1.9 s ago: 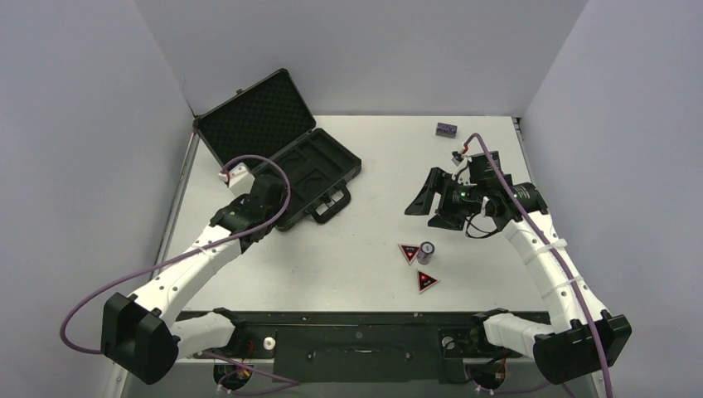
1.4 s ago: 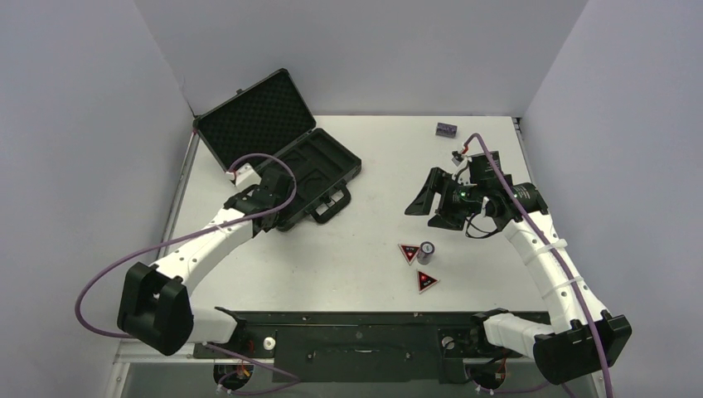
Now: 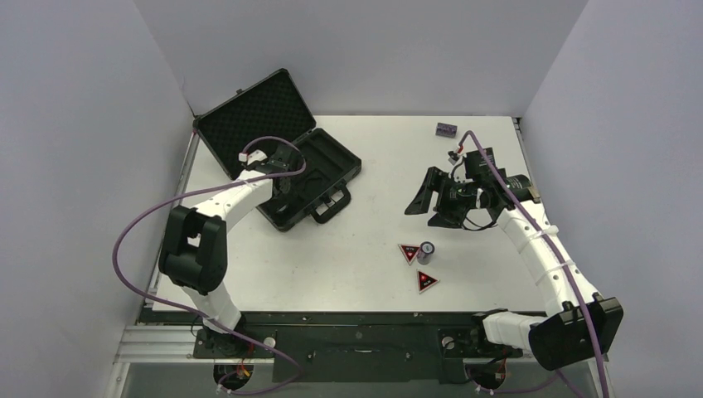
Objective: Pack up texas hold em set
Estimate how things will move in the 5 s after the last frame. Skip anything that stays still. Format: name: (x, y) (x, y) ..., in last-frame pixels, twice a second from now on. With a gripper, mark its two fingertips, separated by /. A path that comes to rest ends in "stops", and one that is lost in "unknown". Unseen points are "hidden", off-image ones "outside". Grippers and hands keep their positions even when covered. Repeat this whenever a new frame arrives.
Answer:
robot's left gripper: (275, 209)/(283, 203) (269, 208)/(278, 202) (268, 210)/(278, 203) (263, 210)/(279, 200) (268, 199)/(280, 195) (284, 212)/(288, 212) (285, 215)/(288, 214) (276, 208)/(278, 207) (271, 207)/(280, 206) (289, 189)/(303, 191) (294, 199)/(308, 201)

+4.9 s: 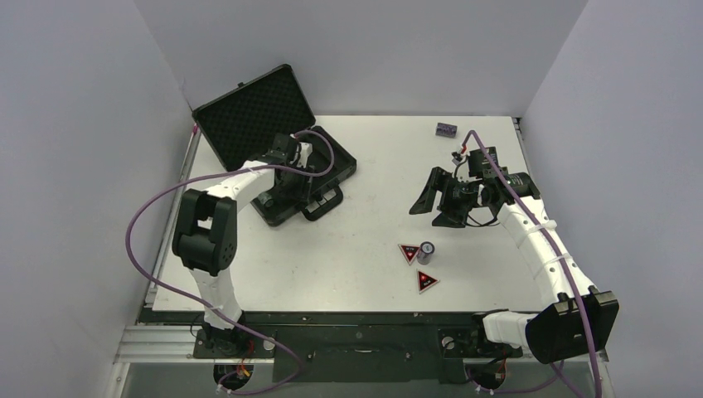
black poker case: (276, 146) (276, 146) (296, 160) (304, 168) stops
grey-green chip stack: (265, 197) (265, 197) hidden (285, 220) stops
robot's left gripper: (294, 199)/(308, 201) (299, 202)/(308, 202) (315, 220)/(324, 221) (320, 228)/(332, 229) (305, 201)/(336, 202) (277, 202)/(308, 200) (258, 218)/(290, 216) (250, 233)/(282, 230) stops
robot's right gripper: (412, 212)/(430, 221) (412, 212)/(430, 221) (412, 214)/(430, 223) (418, 215)/(437, 224) (428, 219)/(448, 228) (420, 234)/(442, 238) (419, 247)/(441, 250) (417, 249)/(437, 250) (419, 249)/(436, 250) stops

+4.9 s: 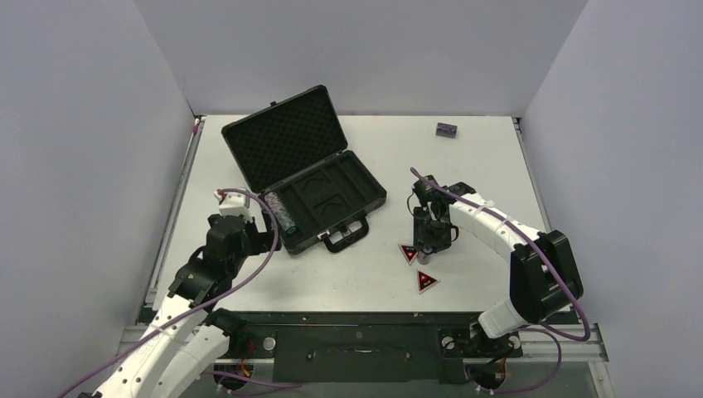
purple chip stack: (425, 253) (429, 255) (431, 250) (432, 246) (427, 240) (418, 233) (407, 231) (390, 234) (374, 236) stops
robot's left gripper: (246, 232)/(278, 229) (250, 232)/(282, 230) (254, 232)/(286, 233) (259, 233)/(290, 235) (275, 220)/(304, 229) (301, 205)/(326, 226) (341, 209)/(355, 242) (364, 205)/(372, 241) (371, 214)/(375, 244) (372, 222)/(376, 243) (374, 229)/(376, 240)
robot's right gripper: (420, 251)/(431, 251) (423, 252)/(434, 252) (429, 246)/(440, 247) (429, 243)/(441, 244) (425, 235)/(437, 237) (416, 231)/(427, 233) (411, 229)/(421, 231) (394, 230)/(403, 232) (377, 231)/(386, 232) stops

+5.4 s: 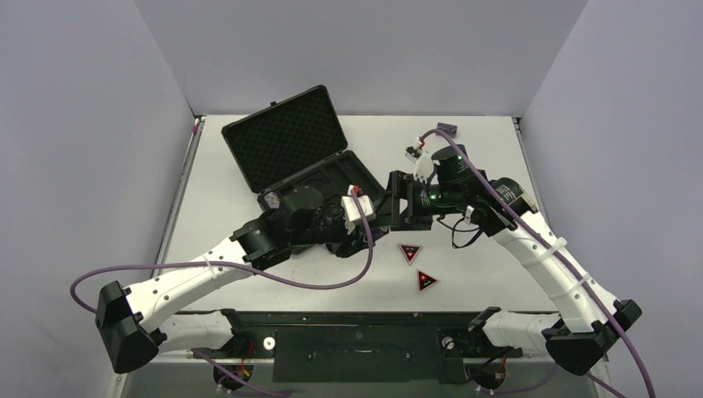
purple chip stack: (372, 234) (359, 229) (333, 208) hidden hidden hidden hidden (293, 196) stops
robot's left gripper: (371, 230)/(374, 240) (356, 232)/(362, 241) (322, 207)/(332, 210) (281, 190)/(291, 187) (284, 194)/(293, 190) (289, 204)/(298, 200) (289, 204)/(298, 200) (292, 195)/(300, 191) (289, 202)/(297, 197) stops
robot's right gripper: (369, 224)/(387, 227) (390, 193)/(408, 202) (405, 190)/(423, 201) (417, 199)/(435, 211) (417, 206)/(435, 218) (421, 215)/(439, 227) stops

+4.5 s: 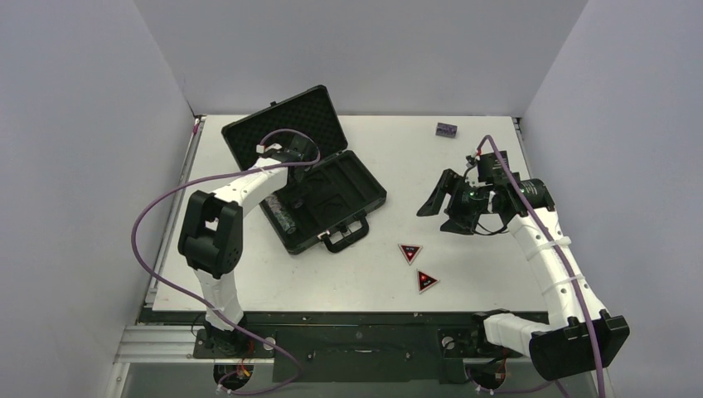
robot's left gripper: (291, 204)/(299, 199) (288, 206)/(303, 196) (288, 197)/(299, 191) (297, 215)/(297, 215) (302, 213)/(302, 213) (298, 208)/(298, 208) (297, 206)/(297, 206) (273, 196)/(283, 193) (240, 214)/(272, 203) (238, 236)/(269, 227) (237, 239)/(269, 231)
robot's right gripper: (420, 214)/(438, 226) (421, 213)/(439, 225) (422, 213)/(440, 224) (423, 216)/(442, 228) (424, 215)/(443, 227) (424, 211)/(443, 223) (424, 204)/(443, 216) (424, 192)/(445, 205) (429, 162)/(453, 175) (441, 141)/(462, 162) (446, 125)/(453, 152)

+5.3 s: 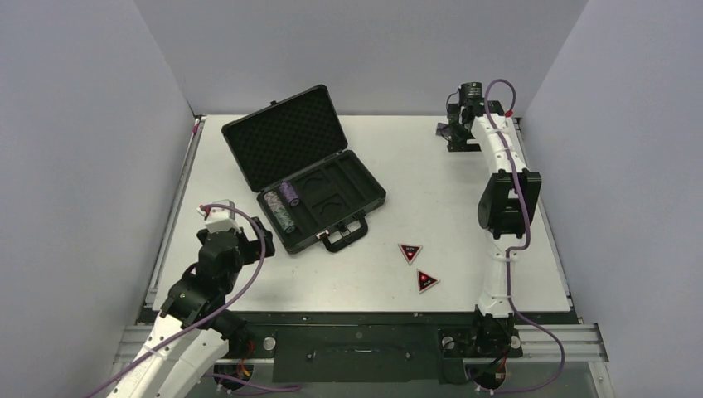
purple chip stack: (446, 130) (446, 130) (447, 126) (450, 118) stops
robot's left gripper: (238, 241)/(270, 233) (236, 243)/(268, 235) (235, 241)/(267, 234) (235, 241)/(267, 234) (250, 221)/(282, 218) (257, 219)/(290, 217) (255, 234)/(287, 230) (257, 233)/(289, 233) (256, 229)/(288, 230) stops
robot's right gripper: (450, 118)/(450, 144) (451, 114)/(445, 136) (446, 119)/(442, 129) (448, 130)/(447, 131) (451, 124)/(451, 129) (459, 90)/(476, 108) (446, 109)/(471, 118) (451, 107)/(474, 118) (464, 106)/(477, 124) (468, 99)/(471, 121) (471, 93)/(465, 113)

